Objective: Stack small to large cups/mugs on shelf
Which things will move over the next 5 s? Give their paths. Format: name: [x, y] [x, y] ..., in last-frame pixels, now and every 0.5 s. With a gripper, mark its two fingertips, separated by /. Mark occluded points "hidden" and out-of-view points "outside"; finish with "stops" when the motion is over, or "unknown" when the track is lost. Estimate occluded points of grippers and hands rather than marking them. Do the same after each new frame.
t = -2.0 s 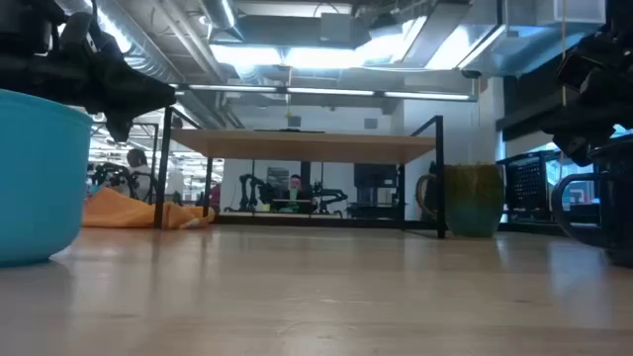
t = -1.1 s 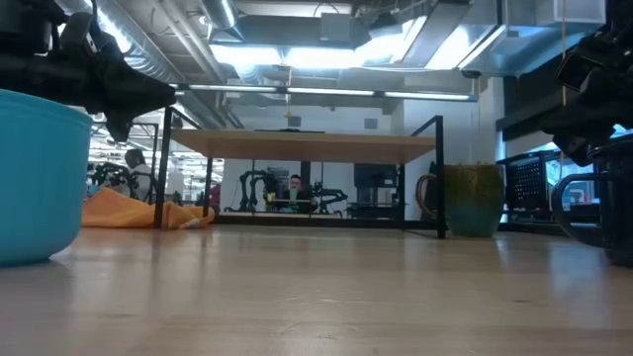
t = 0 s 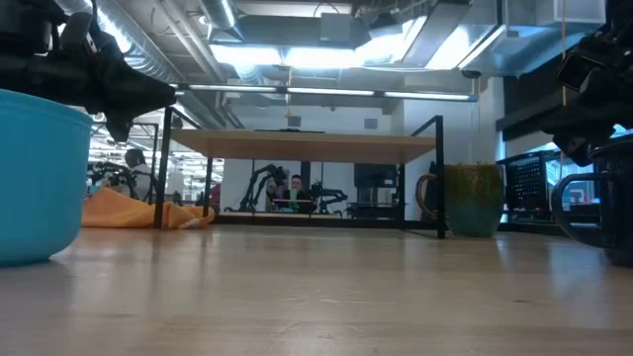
robot's left gripper: [174, 100]/[172, 93] [174, 100]/[172, 93] [174, 100]/[172, 93] [175, 96]/[174, 89] [169, 37]/[167, 28] [163, 39]/[162, 30] [163, 40]/[162, 31] [163, 40]/[162, 31] [160, 35]/[159, 26] [165, 39]/[164, 30] [168, 53]/[167, 46]
robot's right gripper: [546, 130]/[544, 133] [546, 130]/[544, 133] [546, 130]/[544, 133] [525, 99]/[523, 102] [506, 21]/[505, 24] outside outside outside outside [506, 26]/[506, 29] [504, 12]/[504, 15]

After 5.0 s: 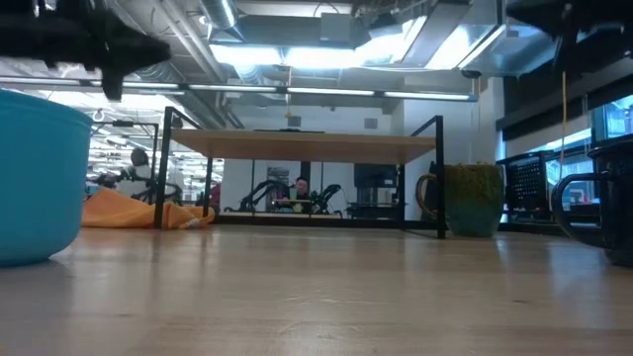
green and brown glazed mug: [468, 200] [468, 200] [468, 200] [468, 200] [468, 200] [468, 200] [468, 200] [468, 200] [468, 200] [474, 200] [489, 200]
robot's left gripper: [168, 53]/[167, 46] [137, 78]/[138, 73] [140, 70]/[142, 63] [143, 75]/[145, 68] [139, 104]/[141, 100] [130, 111]/[132, 108] [126, 114]/[128, 111] [120, 120]/[123, 117] stops
robot's right gripper: [504, 12]/[504, 15] [508, 59]/[510, 60] [505, 48]/[506, 50] [492, 31]/[493, 34] [511, 71]/[516, 73] [480, 122]/[495, 125] [479, 163]/[495, 167] [477, 168]/[493, 170] [485, 180]/[501, 182] [490, 180]/[497, 181] [499, 181]/[502, 181]

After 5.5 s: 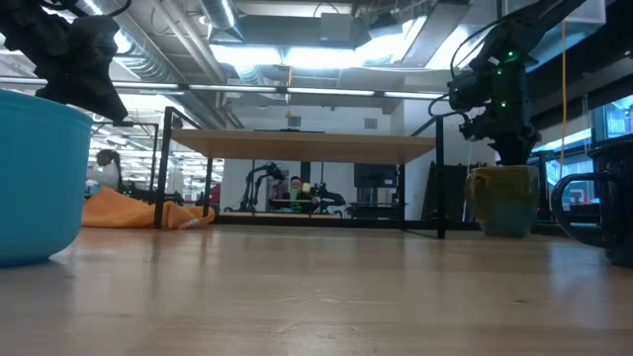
green and brown glazed mug: [503, 201] [501, 201] [500, 201] [500, 201] [500, 201] [500, 201] [496, 198] [492, 195] [489, 175] [482, 130] [456, 102]
robot's right gripper: [515, 182]/[517, 182] [504, 182]/[505, 182] [488, 172]/[494, 171] [504, 159]/[529, 158] [509, 176]/[540, 175] [520, 186]/[539, 185] [521, 186]/[527, 186] [518, 186]/[523, 186] [508, 165]/[513, 165] [500, 116]/[504, 116] [479, 83]/[483, 84]

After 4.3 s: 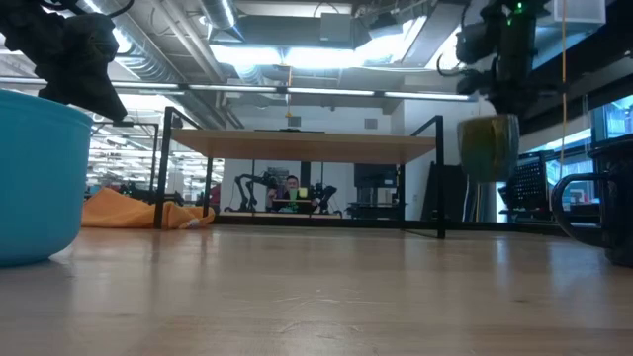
green and brown glazed mug: [488, 147] [473, 105] [432, 99] [391, 92] [385, 96] [387, 100] [387, 103] stops
robot's right gripper: [507, 136]/[511, 136] [492, 96]/[496, 97] [446, 70]/[450, 72] [403, 83]/[406, 85] [405, 93]/[409, 95] [403, 94]/[407, 95] [403, 99]/[407, 100] [407, 101]/[412, 102] [406, 101]/[412, 102] [404, 100]/[412, 103] [406, 94]/[413, 96]

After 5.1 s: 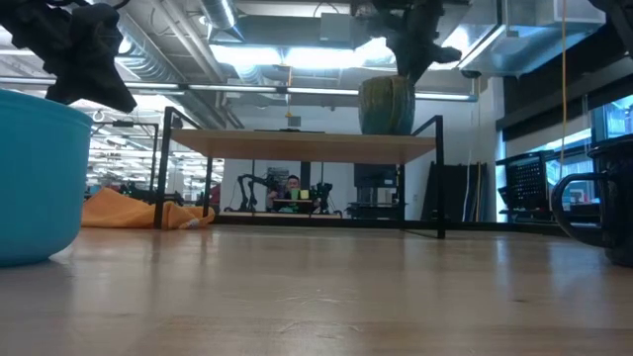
robot's left gripper: [131, 111]/[133, 108] [132, 110]/[134, 107] [151, 90]/[153, 86] [150, 89]/[151, 85] [149, 88]/[150, 84] [135, 73]/[135, 67] [121, 77]/[120, 71] [117, 74]/[117, 67] [102, 60]/[100, 53] [93, 51]/[90, 44] [94, 52]/[91, 44]
robot's right gripper: [403, 88]/[410, 91] [402, 45]/[409, 49] outside [437, 3]/[440, 14] [452, 10]/[457, 21] outside outside outside outside outside [466, 35]/[469, 42]

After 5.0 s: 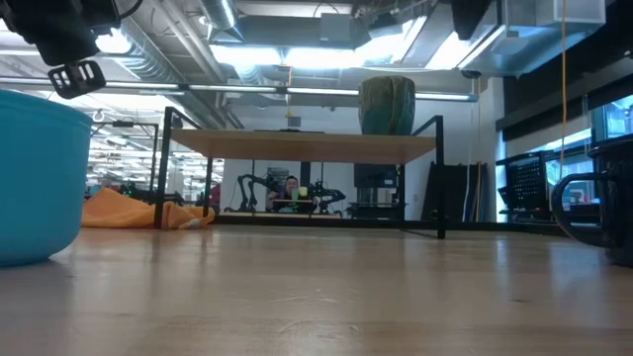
robot's left gripper: [94, 52]/[91, 44] [97, 55]/[95, 47] [98, 56]/[95, 48] [106, 63]/[105, 56] [130, 39]/[129, 31] [144, 32]/[143, 24] [146, 49]/[145, 42] [137, 67]/[137, 61] stops
robot's right gripper: [466, 35]/[469, 42] [454, 12]/[456, 19] [585, 46]/[588, 53] [626, 60]/[628, 69] [568, 59]/[571, 68] [536, 59]/[541, 68] [604, 63]/[608, 71] outside outside outside outside

